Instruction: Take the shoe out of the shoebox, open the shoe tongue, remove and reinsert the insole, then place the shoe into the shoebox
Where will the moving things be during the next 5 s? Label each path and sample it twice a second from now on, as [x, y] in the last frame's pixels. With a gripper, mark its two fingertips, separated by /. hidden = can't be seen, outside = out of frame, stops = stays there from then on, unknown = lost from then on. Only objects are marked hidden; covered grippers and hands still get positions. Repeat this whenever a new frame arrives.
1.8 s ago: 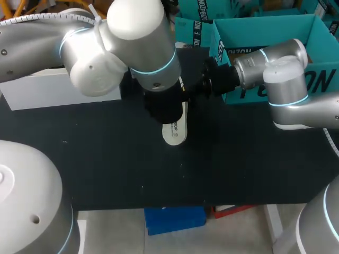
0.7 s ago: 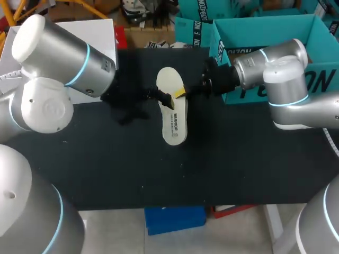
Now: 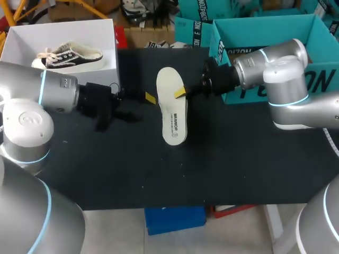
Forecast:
robot's left gripper: [156, 100]/[146, 115] [153, 100]/[148, 117] [153, 100]/[148, 117] [148, 98]/[150, 113] [139, 100]/[145, 114] [144, 99]/[151, 113] [153, 91]/[160, 105] [161, 88]/[167, 101] [164, 91]/[167, 98] [166, 96]/[166, 96] [165, 99]/[165, 99]

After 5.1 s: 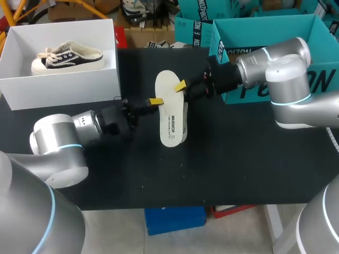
white insole: [170, 107] [160, 114] [149, 121] [141, 125] [138, 130] [140, 133] [142, 133] [144, 134] [144, 135] [145, 135] [151, 137]
robot's left gripper: [164, 99]/[164, 100] [157, 104]/[157, 104] [143, 111]/[143, 111] [135, 114]/[135, 115] [134, 119]/[134, 119] [135, 121]/[135, 121] [138, 122]/[138, 123] [140, 123]/[140, 123] [141, 124]/[141, 124] [141, 124]/[141, 124] [144, 125]/[144, 126]
robot's right gripper: [175, 91]/[178, 100] [176, 87]/[183, 98] [183, 82]/[197, 94] [196, 87]/[214, 102] [205, 93]/[227, 110] [205, 93]/[228, 110] [206, 95]/[228, 113] [207, 98]/[229, 116] stops

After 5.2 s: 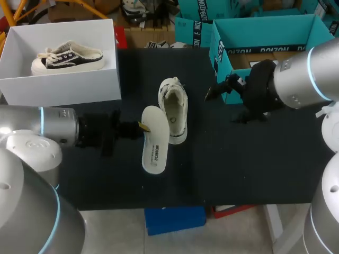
white insole: [156, 139] [161, 144] [164, 139] [168, 134] [172, 131] [174, 126] [174, 122] [173, 118] [173, 114] [173, 111] [173, 108]
robot's left gripper: [150, 128]/[150, 128] [156, 132]/[156, 132] [160, 124]/[159, 125] [165, 122]/[164, 122] [170, 118]/[169, 119] [172, 114]/[172, 115] [170, 112]/[170, 113] [175, 105]/[175, 106] [172, 105]/[171, 106] [170, 102]/[170, 103] [170, 99]/[169, 99]

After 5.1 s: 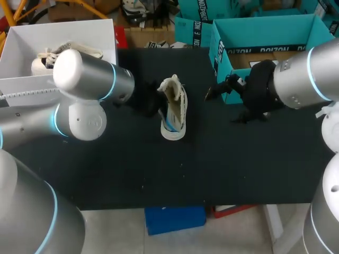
robot's left gripper: [170, 98]/[169, 99] [176, 97]/[172, 103] [178, 100]/[172, 109] [174, 110]/[171, 113] [172, 111]/[172, 112] [171, 109]/[170, 110] [173, 107]/[169, 111] [174, 108]/[171, 111] [172, 109]/[172, 110] [170, 109]/[169, 110] [170, 106]/[170, 107]

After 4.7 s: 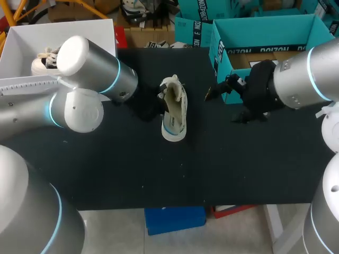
white insole: [173, 107] [173, 104] [173, 105] [172, 106] [172, 106] [173, 105] [174, 104] [175, 103] stops
robot's left gripper: [170, 108]/[169, 108] [169, 104]/[169, 105] [169, 101]/[168, 102] [180, 98]/[170, 111] [174, 109]/[168, 116] [173, 111]/[172, 112] [175, 112]/[174, 112] [173, 109]/[173, 110] [171, 107]/[170, 108] [171, 104]/[170, 104] [176, 99]/[170, 105]

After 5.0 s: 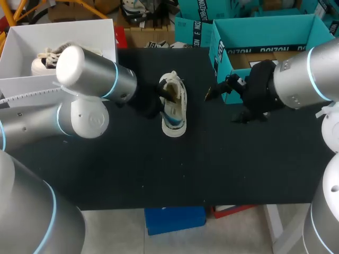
robot's left gripper: [176, 99]/[170, 105] [180, 92]/[164, 108] [178, 97]/[171, 105] [175, 105]/[174, 106] [174, 104]/[173, 105] [173, 101]/[172, 102] [175, 100]/[174, 100] [181, 94]/[169, 105] [182, 89]/[164, 104] [174, 94]/[166, 100] [175, 95]/[169, 100]

